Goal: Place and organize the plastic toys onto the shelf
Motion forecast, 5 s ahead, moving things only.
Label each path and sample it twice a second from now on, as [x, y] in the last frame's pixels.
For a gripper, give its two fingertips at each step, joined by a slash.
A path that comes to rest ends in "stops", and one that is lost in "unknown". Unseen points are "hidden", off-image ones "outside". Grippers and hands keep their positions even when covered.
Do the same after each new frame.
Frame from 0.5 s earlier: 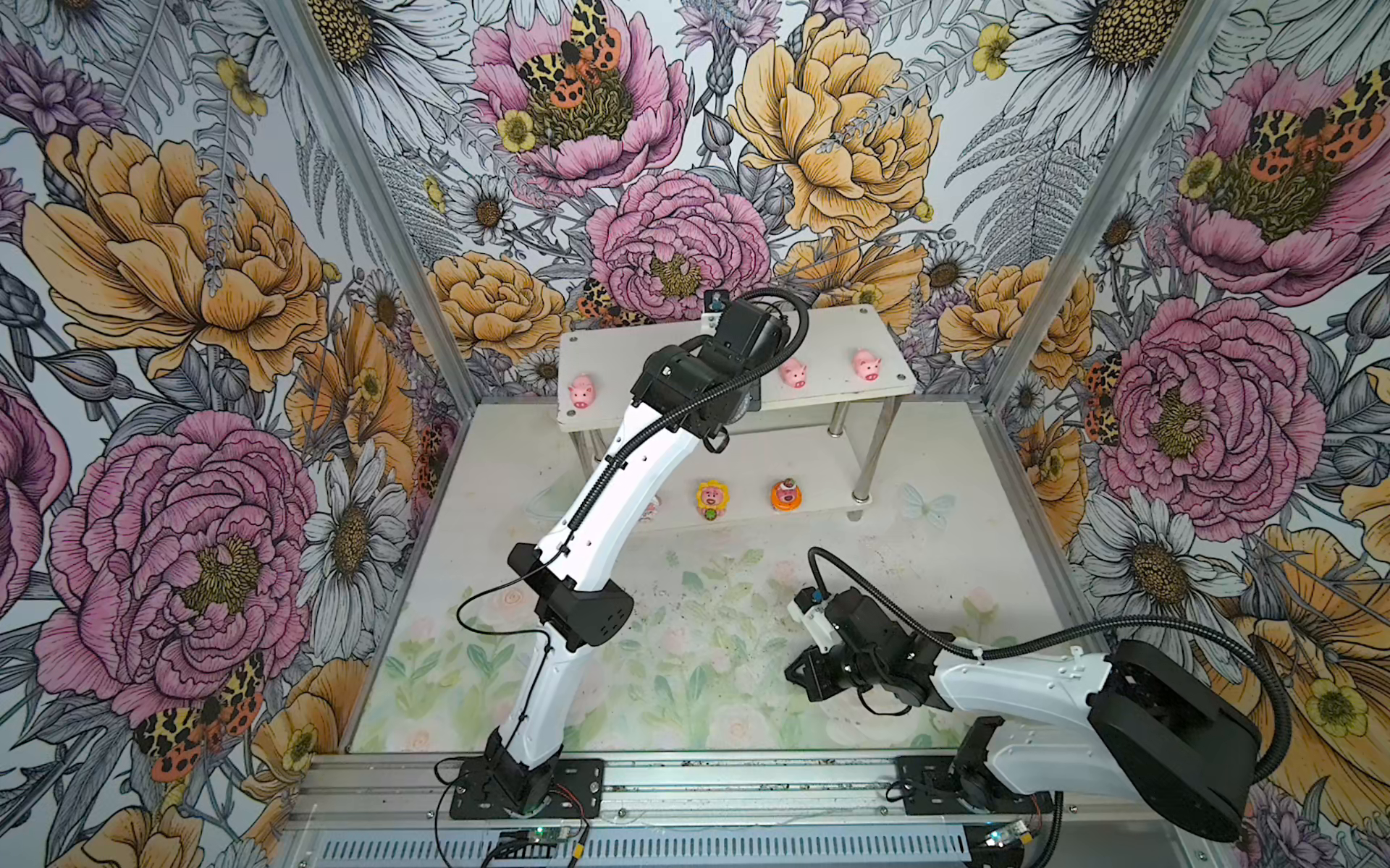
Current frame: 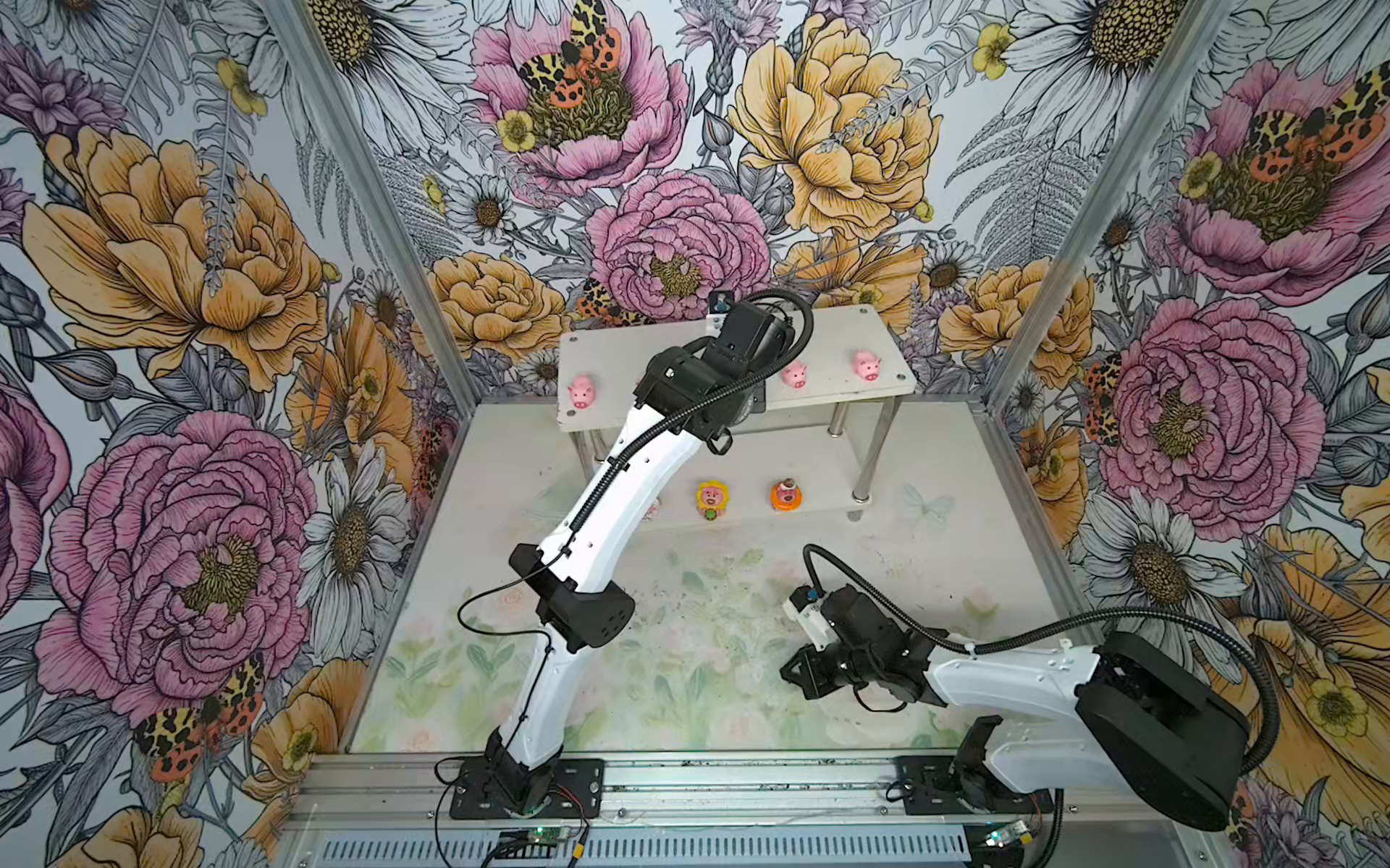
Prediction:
robot's left gripper: [714, 380]/[736, 379] [706, 379]/[747, 378] [684, 366]/[757, 365] [622, 437]/[712, 451] [497, 555]/[574, 549] [460, 581]/[537, 557] [499, 531]/[568, 494] [376, 426]/[460, 360] [443, 353]/[534, 335] [534, 467]/[609, 487] [521, 527]/[584, 527]
robot's right gripper: [783, 674]/[783, 674] [783, 674]/[783, 674] [797, 646]/[798, 646] [823, 627]/[843, 618] [858, 568]/[921, 561] [896, 544]/[959, 543] [878, 528]/[936, 524] [874, 521]/[931, 517] [875, 525]/[932, 520] [877, 525]/[935, 522] [893, 510]/[953, 514]

